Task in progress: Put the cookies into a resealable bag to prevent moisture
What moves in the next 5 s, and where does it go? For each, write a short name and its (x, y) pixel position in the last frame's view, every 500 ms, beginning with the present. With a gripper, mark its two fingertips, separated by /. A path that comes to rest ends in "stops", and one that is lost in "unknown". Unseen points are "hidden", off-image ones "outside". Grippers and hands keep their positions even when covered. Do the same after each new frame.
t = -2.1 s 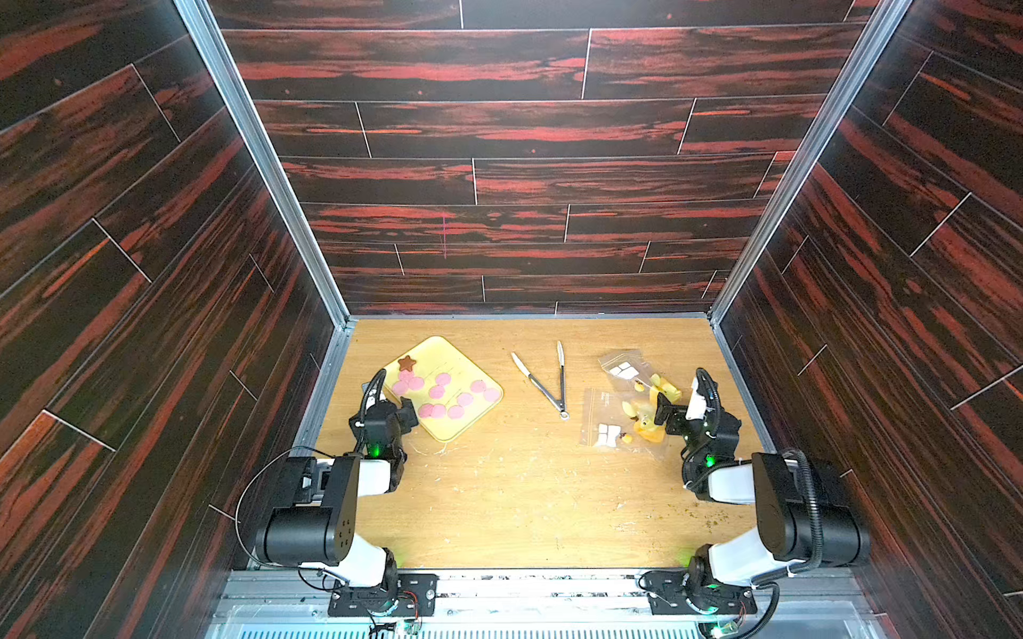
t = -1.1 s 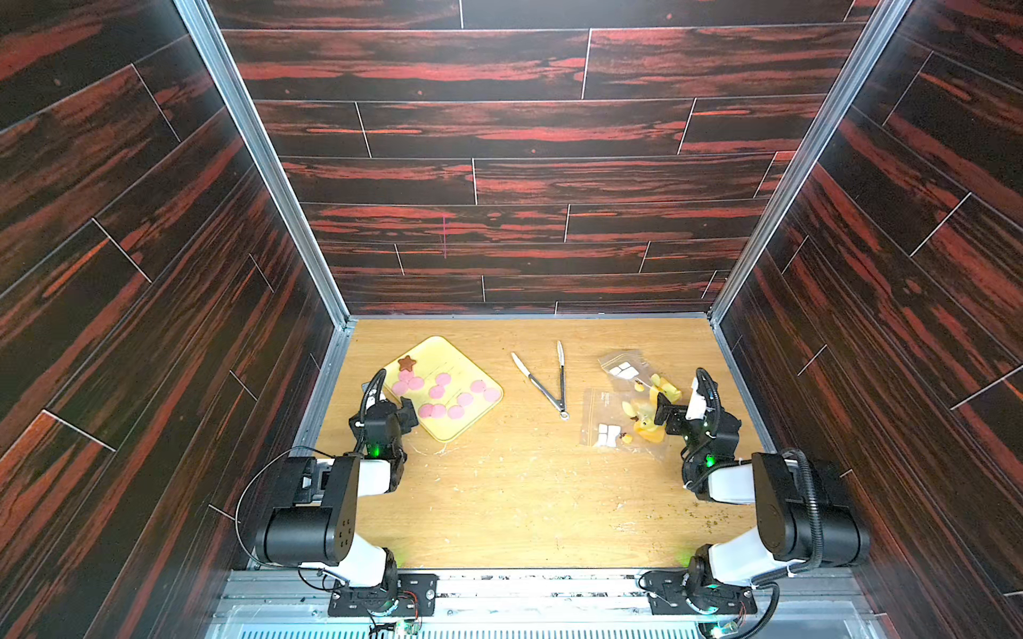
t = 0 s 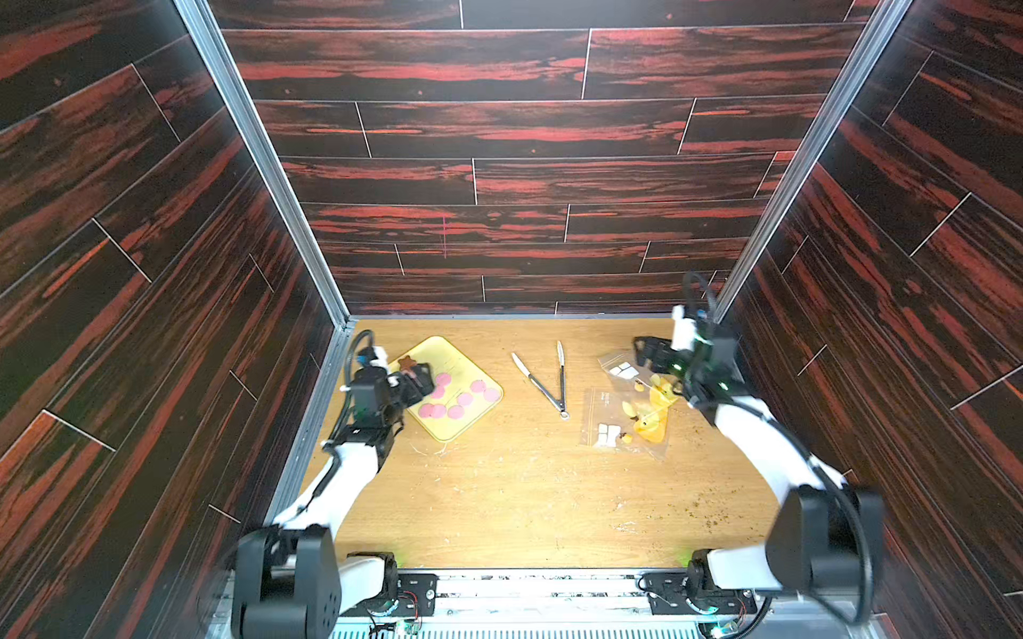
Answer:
clear resealable bag: (638, 377) (638, 377) (639, 378) (636, 381) (621, 381) (591, 382) (566, 383) (559, 383) (553, 385) stops
robot's left gripper: (401, 383)/(431, 367) (467, 381)/(488, 365) (476, 383)/(496, 367) (478, 379)/(498, 363) (501, 373)/(521, 359) (553, 390)/(575, 392) (542, 388)/(553, 390) (535, 388)/(535, 388) (532, 389)/(532, 389) (538, 388)/(538, 388) (530, 382)/(530, 382)
robot's right gripper: (641, 338)/(675, 344) (610, 352)/(643, 360) (611, 363)/(629, 367) (627, 375)/(627, 375) (614, 373)/(614, 373) (581, 375)/(581, 375) (571, 381)/(571, 381) (578, 388)/(578, 388) (564, 387)/(576, 381) (546, 372)/(564, 366) (558, 366)/(576, 365)

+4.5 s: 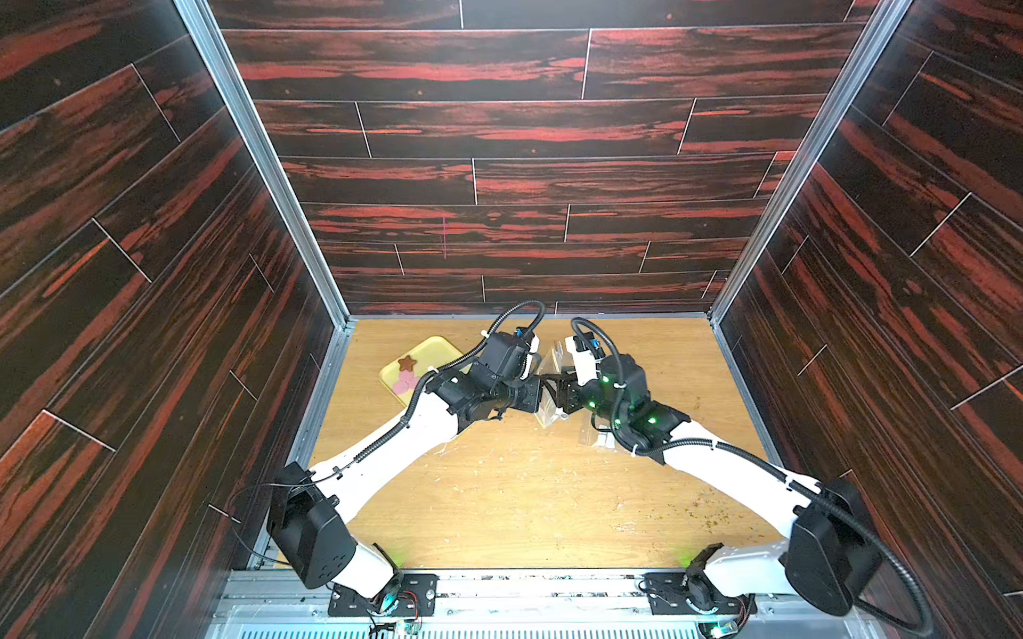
clear resealable bag: (555, 391) (552, 389) (550, 386) (548, 385) (547, 388) (527, 397) (480, 416) (435, 440) (422, 457) stops
robot's left gripper: (538, 388)/(538, 388) (530, 382)/(530, 382) (524, 376)/(524, 376) (528, 378)/(528, 378) (510, 373)/(510, 373) (503, 395)/(503, 395) (439, 397)/(439, 397) (390, 419)/(390, 419) (417, 441)/(417, 441) (429, 441)/(429, 441) (431, 442)/(431, 442)
robot's right gripper: (546, 372)/(564, 366) (558, 366)/(576, 365) (558, 382)/(574, 381) (556, 381)/(558, 381) (571, 393)/(572, 393) (545, 386)/(554, 382) (500, 387)/(518, 370) (497, 389)/(518, 374) (493, 370)/(511, 359) (486, 372)/(499, 364) (493, 377)/(495, 375)

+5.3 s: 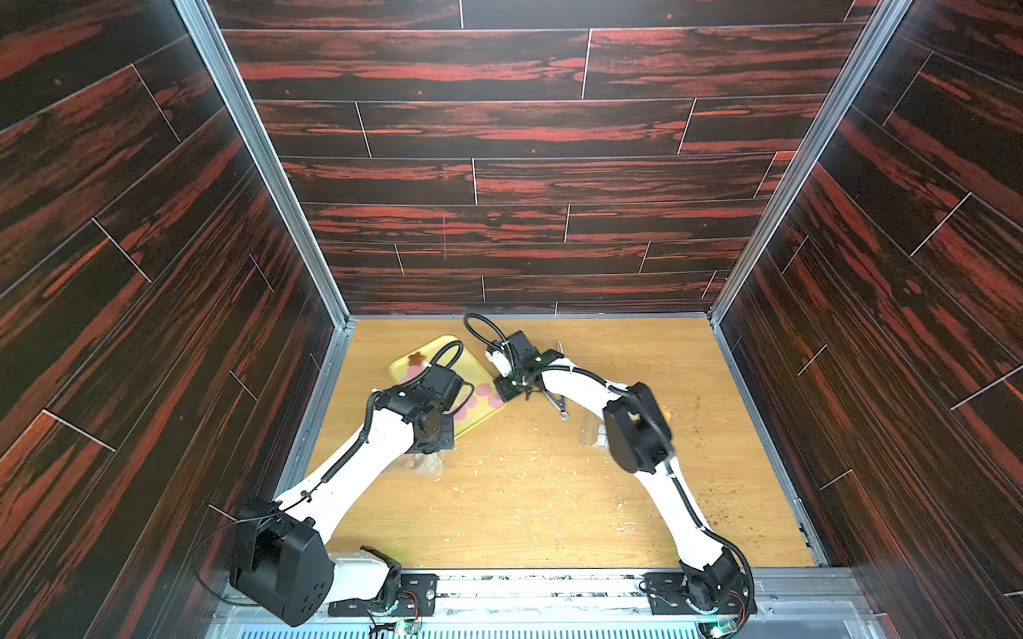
clear resealable bag: (419, 457) (422, 456) (430, 455) (435, 454) stops
yellow tray: (449, 388) (480, 400) (502, 411) (515, 417) stops
white-tipped metal tongs: (550, 380) (557, 383) (569, 386) (577, 388) (577, 388) (577, 388) (576, 387) (581, 391) (585, 395) (555, 430) (555, 427)
brown star cookie: (416, 359) hidden hidden (502, 374) stops
pink round cookie: hidden (482, 392) (506, 403) (519, 409) stops
pink round cookie: hidden (472, 402) (493, 411) (505, 417) stops
pink round cookie: hidden (466, 423) (482, 430) (491, 435) stops
pink round cookie: (460, 414) (480, 428) (494, 440) (502, 447) stops
pink round cookie: (470, 403) (494, 418) (510, 432) (519, 441) stops
pink round cookie: (483, 390) (510, 410) (529, 427) (540, 438) stops
pink round cookie: (496, 401) (521, 424) (536, 444) (545, 457) stops
pink round cookie: (412, 372) hidden hidden (494, 385) stops
robot's left gripper: (429, 441)/(429, 441) (434, 441)/(434, 441) (454, 441)/(454, 441) (465, 437)/(465, 437) stops
robot's right gripper: (501, 381)/(501, 381) (539, 412)/(540, 412) (553, 443)/(555, 443) (547, 428)/(570, 431) (572, 408)/(601, 410) (564, 391)/(591, 391) (561, 384)/(586, 384) (572, 389)/(589, 388) (580, 391)/(594, 389) (558, 437)/(569, 424) (556, 432)/(566, 419)

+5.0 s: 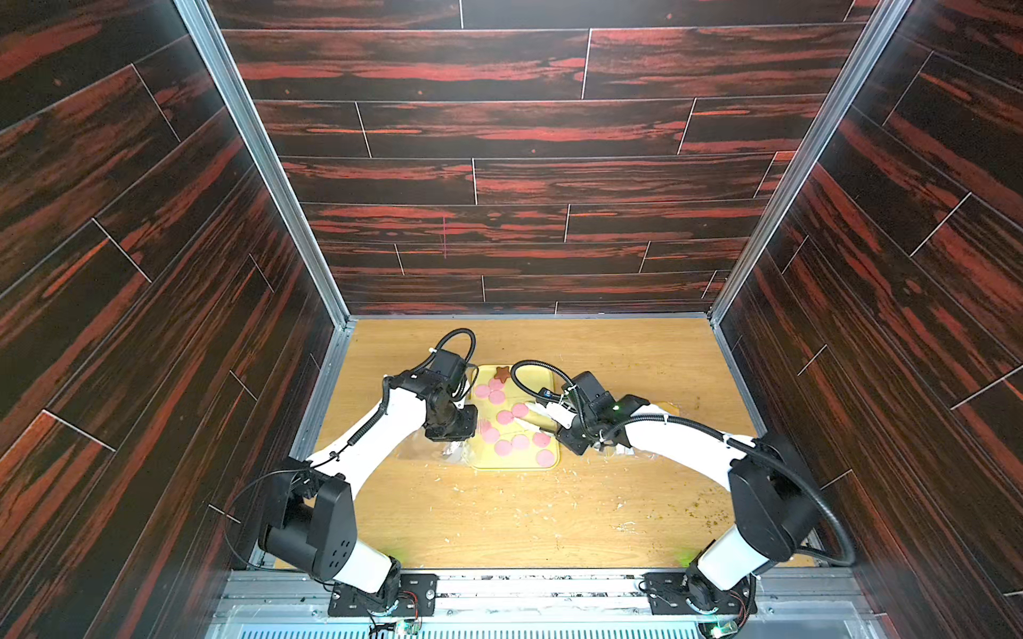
clear resealable bag: (438, 447) (438, 447) (440, 446) (456, 441) (462, 439) stops
pink round cookie: (519, 409) (519, 407) (519, 407) (521, 407) (524, 409) (524, 409) (524, 409) (524, 409) (524, 407) (517, 400) (495, 413)

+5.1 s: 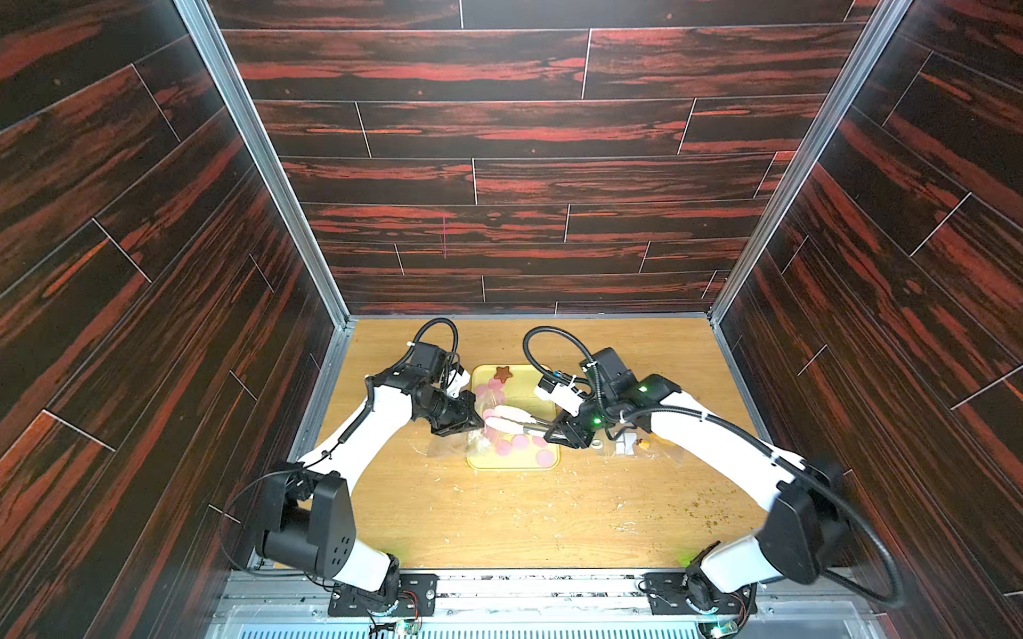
pink round cookie: (491, 415) (476, 428) (448, 441) stops
robot's right gripper: (545, 434)/(552, 423) (536, 433)/(544, 418) (563, 427)/(573, 413) (554, 437)/(563, 423) (534, 426)/(542, 412) (532, 429)/(540, 415) (543, 428)/(552, 414) (536, 423)/(544, 408) stops

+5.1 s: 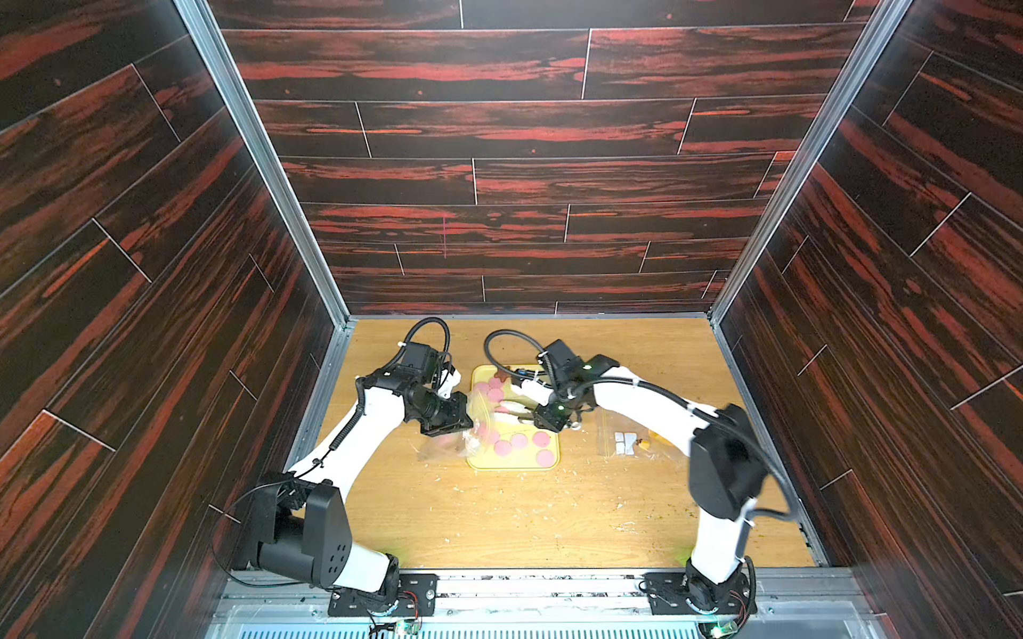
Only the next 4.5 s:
white-tipped metal tongs: (535, 414) (546, 412) (532, 428) (531, 425) (551, 427) (529, 430) (522, 429) (520, 427) (532, 425) (537, 415)
pink round cookie: (500, 406) (504, 396) (480, 418) (464, 432) (452, 436) stops
pink round cookie: (483, 427) (483, 427) (483, 427) (483, 427) (483, 427) (483, 427) (483, 427) (484, 424) (495, 418) (495, 401)
robot's right gripper: (536, 419)/(543, 408) (556, 417)/(564, 405) (540, 434)/(546, 422) (535, 431)/(543, 416) (556, 433)/(565, 419) (529, 434)/(536, 419) (518, 435)/(525, 420) (519, 431)/(525, 419) (528, 433)/(534, 421) (553, 417)/(562, 405)

